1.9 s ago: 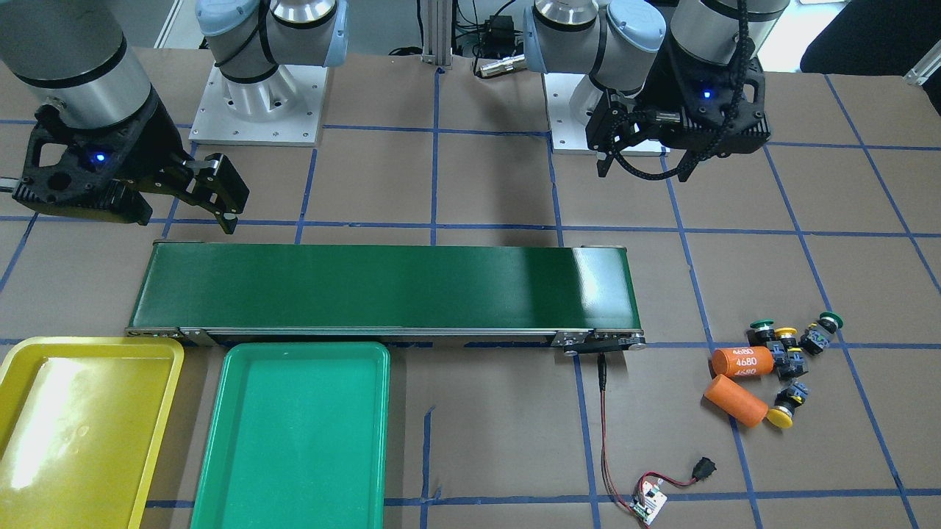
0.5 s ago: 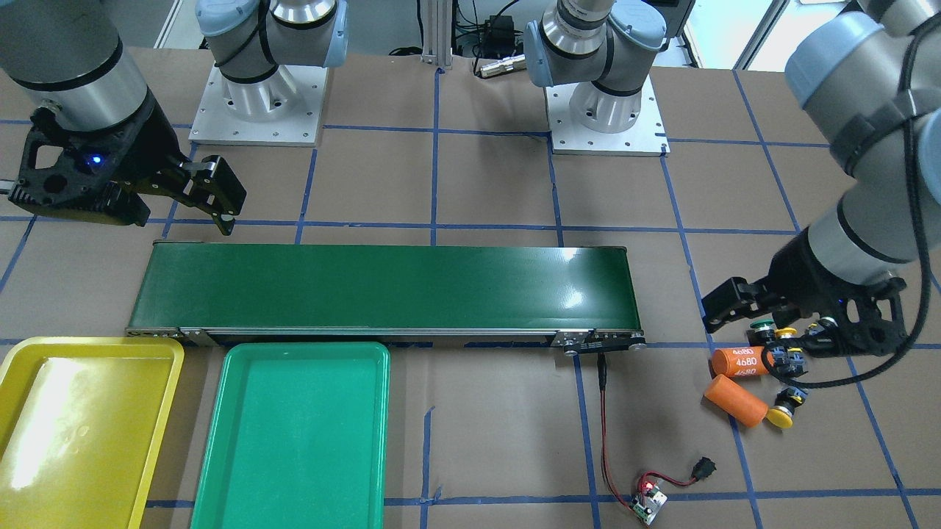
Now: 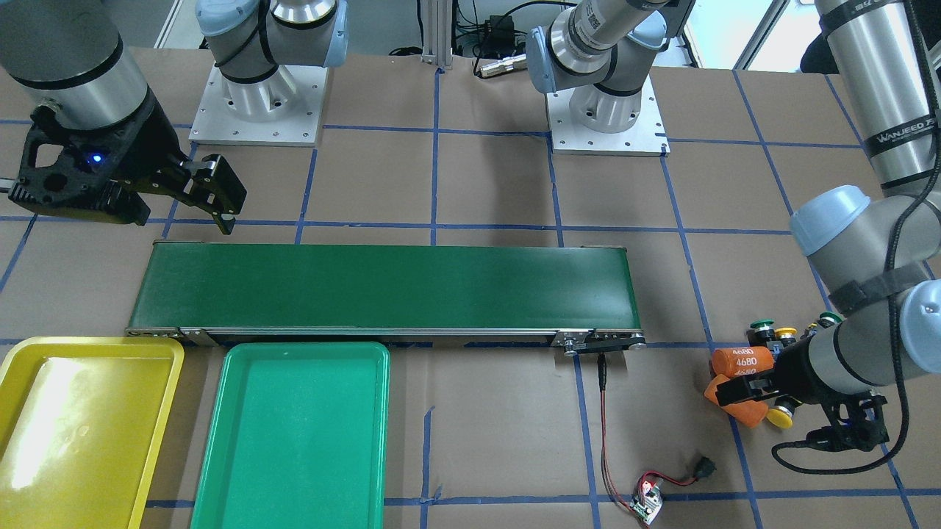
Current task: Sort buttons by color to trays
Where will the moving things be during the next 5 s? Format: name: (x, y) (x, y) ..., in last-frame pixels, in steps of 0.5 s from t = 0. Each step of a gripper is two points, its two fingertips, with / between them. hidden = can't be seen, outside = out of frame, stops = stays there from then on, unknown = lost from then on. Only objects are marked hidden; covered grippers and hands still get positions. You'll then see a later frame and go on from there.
plain orange cylinder: (735, 400) (735, 400) (736, 400) (738, 401) (707, 375) (663, 338) (625, 308) (588, 279) (575, 278) (565, 279) (555, 279)
robot's left gripper: (772, 390)/(720, 399) (764, 393)/(714, 402) (757, 394)/(709, 404) (743, 397)/(712, 403) (747, 398)/(720, 403) (683, 343)/(652, 335) (624, 288)/(601, 267) (599, 284)/(586, 258) (581, 285)/(573, 260) (578, 289)/(569, 262) (588, 305)/(573, 264)

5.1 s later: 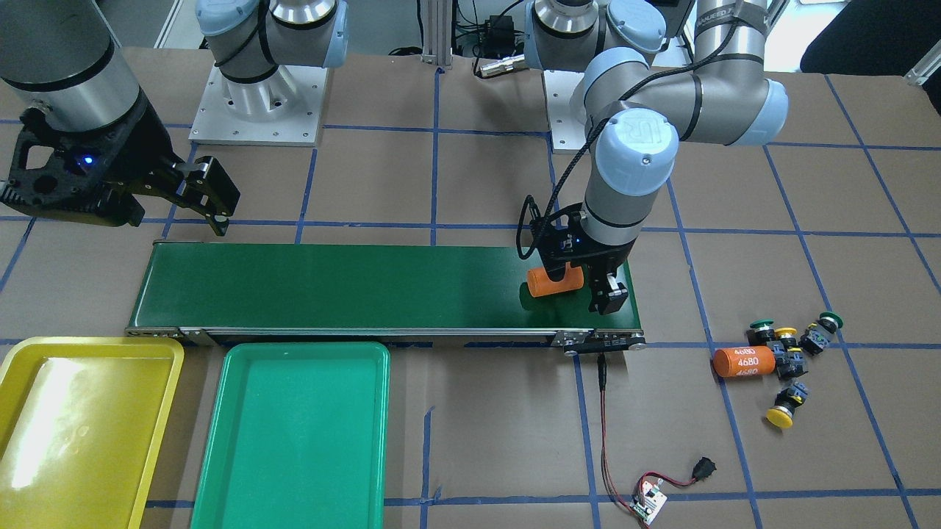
plain orange cylinder: (554, 279) (543, 279) (531, 279) (519, 279) (506, 279) (494, 279) (482, 279) (469, 279) (457, 279) (446, 279) (434, 279)
orange cylinder marked 4680: (743, 361) (743, 361) (743, 361) (743, 362) (744, 363) (741, 355) (694, 329) (609, 290) (568, 276) (555, 279) (543, 279)
robot's left gripper: (595, 307)/(578, 266) (688, 327)/(664, 284) (754, 365)/(726, 315) (764, 378)/(736, 330) (750, 384)/(728, 343) (746, 379)/(731, 353) (709, 342)/(696, 316) (607, 301)/(601, 276) (567, 293)/(562, 267) (601, 302)/(581, 257) (766, 333)/(719, 291)
robot's right gripper: (224, 227)/(147, 218) (225, 227)/(147, 218) (222, 228)/(144, 219) (224, 227)/(147, 217) (235, 225)/(161, 215) (236, 219)/(161, 210) (239, 213)/(161, 216) (247, 205)/(176, 233) (242, 204)/(186, 244) (224, 214)/(189, 258) (215, 230)/(187, 273)

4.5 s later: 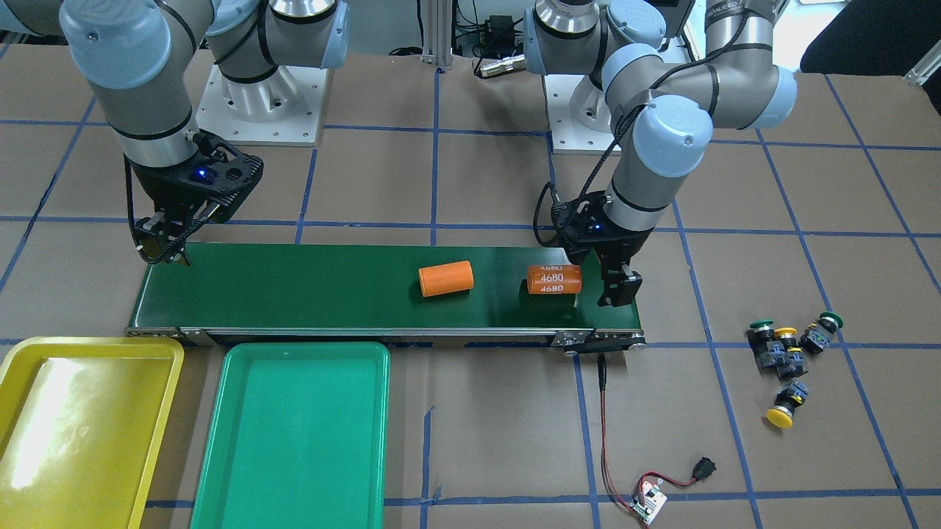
plain orange cylinder: (445, 279) (434, 279) (423, 278) (411, 278) (399, 278) (387, 278) (375, 278) (363, 278) (352, 278) (340, 278) (328, 278)
orange cylinder marked 4680: (554, 279) (543, 279) (531, 279) (521, 279) (510, 279) (498, 279) (487, 279) (475, 279) (463, 279) (452, 279) (440, 279)
yellow push button: (787, 407) (787, 407) (787, 407) (787, 407) (781, 406) (769, 404) (757, 403) (657, 330) (597, 294) (563, 281) (551, 282)
robot's left gripper: (603, 303)/(583, 257) (770, 334)/(723, 293) (825, 377)/(772, 341) (822, 398)/(770, 368) (809, 402)/(759, 379) (791, 402)/(773, 393) (771, 408)/(757, 390) (673, 349)/(669, 331) (587, 304)/(587, 288) (572, 297)/(571, 281) (590, 302)/(581, 266)
robot's right gripper: (224, 214)/(189, 259) (214, 231)/(187, 274) (212, 240)/(187, 284) (217, 237)/(193, 281) (232, 234)/(210, 279) (235, 235)/(216, 280) (230, 242)/(216, 288) (222, 245)/(210, 292) stops

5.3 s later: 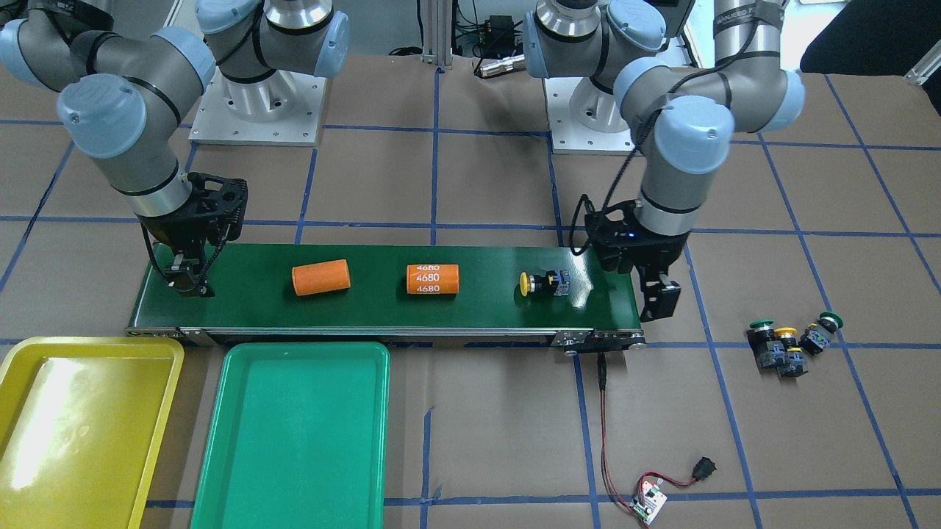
plain orange cylinder: (321, 278) (309, 277) (297, 276) (285, 276) (273, 276) (261, 276) (249, 277) (235, 278) (221, 278) (207, 278) (196, 277)
orange cylinder marked 4680: (432, 279) (420, 279) (408, 279) (396, 279) (385, 279) (373, 279) (360, 279) (348, 279) (336, 278) (324, 278) (312, 278)
yellow push button: (544, 284) (533, 284) (522, 284) (511, 284) (499, 284) (488, 284) (476, 284) (464, 284) (452, 284) (440, 284) (428, 284)
green push button: (820, 332) (820, 332) (820, 332) (820, 332) (821, 332) (822, 331) (782, 319) (708, 301) (634, 289) (576, 281) (565, 283)
robot's left gripper: (641, 318)/(621, 274) (745, 340)/(708, 296) (829, 351)/(783, 311) (844, 347)/(802, 310) (834, 356)/(795, 322) (826, 349)/(806, 332) (799, 338)/(780, 317) (682, 309)/(672, 286) (591, 301)/(589, 279) (583, 300)/(579, 265) (681, 328)/(656, 282)
robot's right gripper: (222, 245)/(212, 292) (224, 245)/(215, 291) (230, 245)/(221, 291) (231, 245)/(222, 291) (242, 244)/(233, 290) (255, 244)/(248, 290) stops

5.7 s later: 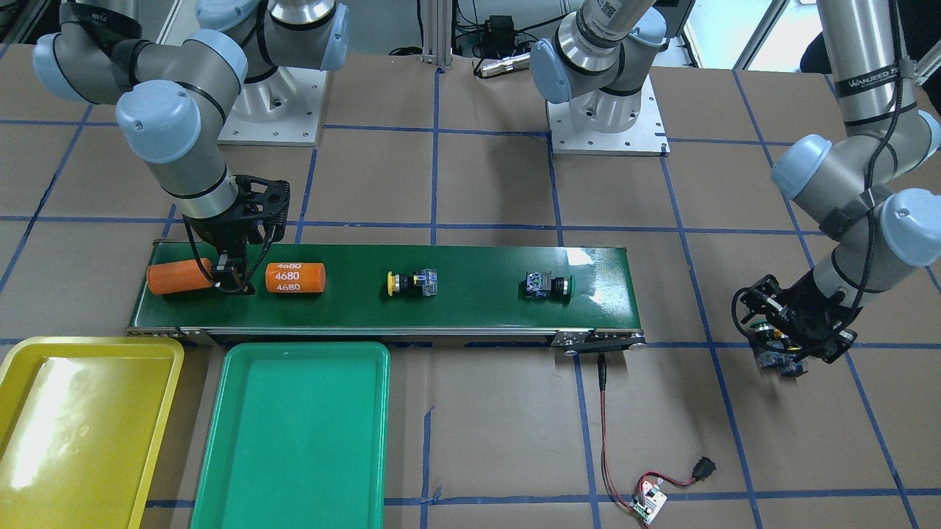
plain orange cylinder: (179, 276) (167, 276) (155, 275) (138, 279) (110, 295) (85, 300) (82, 279) (80, 266) (79, 255) (78, 244) (77, 241)
orange cylinder marked 4680: (296, 278) (284, 278) (272, 278) (260, 277) (248, 276) (234, 276) (220, 276) (207, 276) (194, 276) (181, 276) (169, 276)
yellow push button: (412, 284) (400, 284) (388, 284) (376, 283) (364, 282) (352, 282) (340, 282) (328, 282) (315, 282) (302, 282) (290, 282)
green push button: (547, 287) (536, 287) (524, 287) (513, 287) (502, 287) (492, 287) (479, 287) (467, 287) (455, 287) (443, 287) (430, 286)
green push button: (765, 344) (765, 344) (765, 344) (765, 344) (765, 344) (765, 344) (765, 344) (754, 339) (740, 333) (725, 326) (669, 307)
robot's left gripper: (790, 358)/(743, 323) (780, 348)/(731, 326) (785, 341)/(734, 331) (771, 330)/(723, 326) (766, 330)/(719, 328) (767, 339)/(723, 337) (770, 346)/(729, 342) (762, 351)/(735, 347) (766, 356)/(747, 350) (727, 337)/(710, 325) (652, 298)/(642, 281)

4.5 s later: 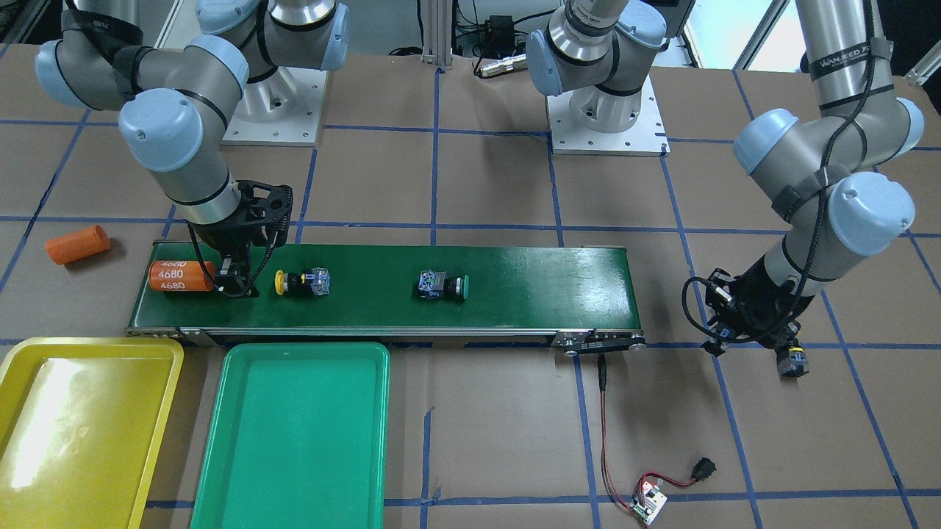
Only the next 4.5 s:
orange cylinder marked 4680: (181, 276) (168, 276) (156, 275) (134, 279) (104, 287) (91, 284) (104, 265) (110, 256) stops
yellow push button: (301, 282) (289, 282) (278, 282) (260, 285) (238, 290) (187, 313) (110, 365) (72, 395) stops
green push button: (443, 287) (430, 286) (417, 285) (405, 285) (393, 285) (381, 285) (369, 285) (356, 285) (344, 285) (332, 285)
green push button: (725, 326) (668, 307) (610, 287) (579, 279) (571, 282) (561, 284) (549, 284) (537, 285) (526, 285) (514, 285)
robot's left gripper: (726, 336)/(709, 324) (649, 297)/(640, 280) (594, 278)/(590, 261) (588, 291)/(585, 274) (603, 306)/(590, 259) (715, 340)/(683, 291) (812, 366)/(762, 328) (813, 362)/(763, 340) (805, 363)/(757, 348) (802, 369)/(759, 357)
robot's right gripper: (265, 245)/(256, 292) (271, 245)/(263, 291) (275, 248)/(267, 294) (275, 254)/(269, 292) (266, 273)/(263, 290) (202, 300)/(196, 319) (102, 371)/(94, 392) (86, 375)/(73, 410) (110, 322)/(93, 380) (176, 266)/(162, 318)

